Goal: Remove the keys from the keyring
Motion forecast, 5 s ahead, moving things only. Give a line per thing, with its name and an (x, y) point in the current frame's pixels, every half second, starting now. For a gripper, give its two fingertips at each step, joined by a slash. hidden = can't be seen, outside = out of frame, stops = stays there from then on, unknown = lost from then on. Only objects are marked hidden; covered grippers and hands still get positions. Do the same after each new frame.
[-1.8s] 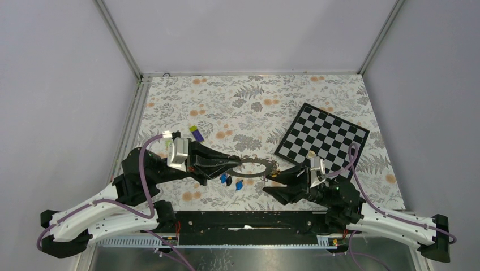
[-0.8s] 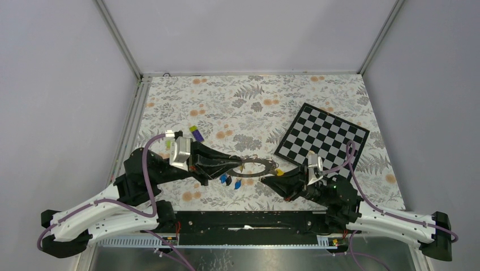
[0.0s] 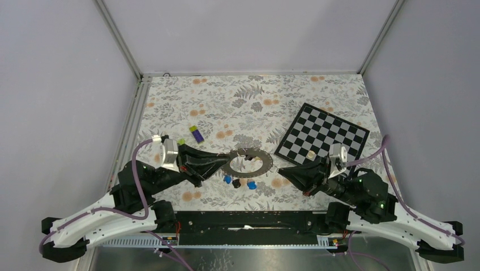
large metal keyring with keys: (247, 163) (288, 177) (270, 177) (275, 177) (274, 176) (272, 175) (267, 178) (262, 177) (266, 179) (269, 178) (270, 178)
robot's left gripper: (230, 157)/(230, 157) (231, 157)/(234, 164) (239, 154)/(244, 171) (254, 150)/(257, 176) (262, 150)/(265, 176) (268, 154)/(269, 177) (269, 160)/(269, 175) (270, 161)/(270, 175) (273, 163)/(273, 173) (272, 168)/(272, 169) (273, 171)/(273, 172)
robot's right gripper: (278, 169)/(278, 169) (283, 161)/(283, 161) (284, 165)/(284, 165) (269, 163)/(269, 163) (266, 162)/(266, 162) (265, 161)/(265, 161) (264, 160)/(264, 160) (263, 161)/(263, 161) (262, 163)/(262, 163) (263, 162)/(263, 162) (270, 163)/(270, 163)

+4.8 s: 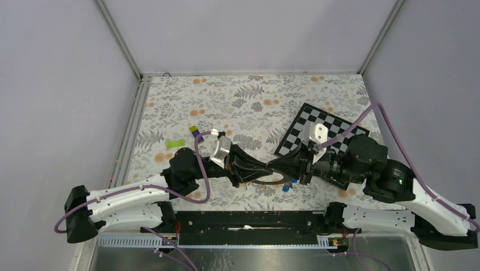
large metal keyring with keys: (270, 177) (270, 180) (271, 183) (273, 183) (269, 183) (266, 178) (262, 160) (260, 150) (260, 153) (264, 156) (259, 153)
robot's left gripper: (273, 170)/(273, 170) (274, 175)/(274, 176) (275, 177)/(275, 179) (275, 177)/(274, 183) (277, 172)/(275, 183) (259, 152)/(263, 172) (244, 135)/(255, 155) (255, 140)/(267, 159) (261, 141)/(272, 156) (258, 138)/(267, 147) (259, 138)/(264, 142)
robot's right gripper: (268, 162)/(268, 162) (273, 165)/(273, 165) (276, 166)/(276, 166) (273, 169)/(273, 169) (271, 169)/(271, 169) (268, 163)/(268, 163) (263, 135)/(263, 135) (264, 132)/(264, 132) (261, 135)/(261, 135) (260, 137)/(260, 137) (259, 138)/(259, 138)

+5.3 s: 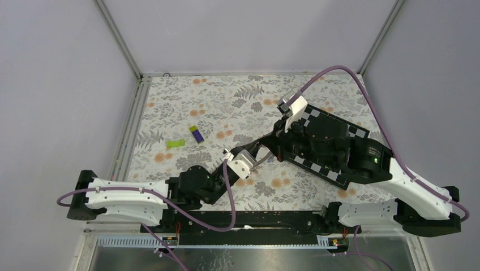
large metal keyring with keys: (257, 153) (259, 165) (261, 178) (258, 181) (255, 184) (254, 186) (255, 187) (256, 187) (258, 188) (261, 192) (261, 191)
robot's left gripper: (262, 141)/(262, 142) (263, 151)/(263, 151) (264, 165)/(264, 165) (258, 178)/(258, 178) (257, 180)/(257, 180) (257, 180)/(257, 180) (257, 181)/(257, 181) (257, 181)/(257, 181) (257, 180)/(257, 182) (256, 177)/(257, 184) (260, 179)/(260, 184)
robot's right gripper: (260, 138)/(260, 138) (262, 144)/(262, 144) (266, 159)/(266, 159) (265, 175)/(265, 175) (263, 175)/(263, 175) (263, 176)/(263, 176) (260, 181)/(260, 181) (258, 181)/(258, 181) (261, 176)/(261, 176) stops

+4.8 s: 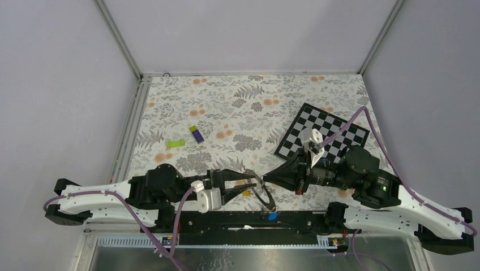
large metal keyring with keys: (260, 191) (264, 191) (267, 192) (264, 191) (261, 187) (259, 185) (256, 181) (261, 183) (263, 185) stops
robot's left gripper: (257, 178)/(257, 184) (265, 177)/(266, 181) (265, 177)/(266, 182) (264, 178)/(265, 184) (266, 176)/(267, 182) (266, 173)/(267, 177) (265, 171)/(265, 172) (265, 173)/(265, 173) (264, 180)/(264, 180) stops
robot's right gripper: (262, 176)/(262, 176) (259, 175)/(259, 175) (261, 174)/(261, 174) (262, 171)/(262, 171) (261, 171)/(261, 171) (261, 171)/(261, 171) (262, 169)/(262, 169) (267, 170)/(267, 170) (270, 172)/(270, 172) (267, 178)/(267, 178) (272, 177)/(272, 177)

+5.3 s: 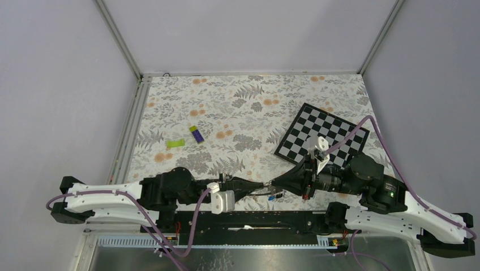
large metal keyring with keys: (263, 190) (263, 199) (266, 205) (270, 211) (273, 216) (271, 211) (272, 207) (276, 206) stops
robot's left gripper: (264, 186)/(264, 186) (262, 197)/(262, 197) (261, 200)/(261, 200) (261, 209)/(261, 209) (255, 203)/(254, 207) (258, 191)/(257, 203) (258, 187)/(258, 202) (270, 187)/(270, 203) (275, 184)/(276, 198) (276, 187)/(277, 199) (275, 190)/(275, 201)
robot's right gripper: (271, 181)/(271, 181) (269, 189)/(269, 189) (270, 198)/(270, 198) (271, 207)/(271, 207) (274, 205)/(274, 205) (272, 200)/(272, 200) (277, 196)/(277, 196) (283, 193)/(283, 193) (287, 197)/(287, 197) (285, 197)/(285, 197) (282, 196)/(282, 196)

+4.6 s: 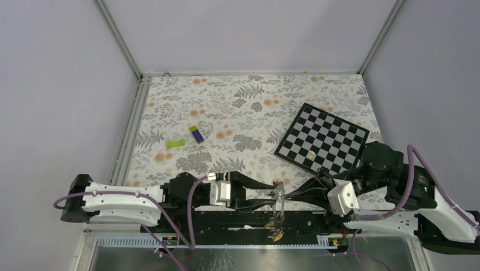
large metal keyring with keys: (279, 205) (278, 205) (279, 204) (275, 207) (276, 205) (278, 206) (277, 206) (273, 206) (270, 199) (270, 193) (268, 189)
robot's left gripper: (276, 189)/(276, 200) (275, 192)/(275, 201) (279, 195)/(278, 203) (278, 194)/(278, 203) (279, 195)/(279, 204) (279, 199)/(279, 199) (278, 198)/(278, 198) (274, 199)/(274, 199) (269, 196)/(269, 196) (270, 186)/(270, 186) (269, 183)/(269, 183)
robot's right gripper: (285, 196)/(285, 196) (282, 195)/(282, 195) (281, 194)/(281, 194) (280, 197)/(280, 197) (279, 198)/(279, 198) (279, 198)/(279, 198) (282, 198)/(282, 198) (279, 201)/(279, 201) (274, 196)/(274, 196) (275, 186)/(275, 186) (274, 183)/(274, 183)

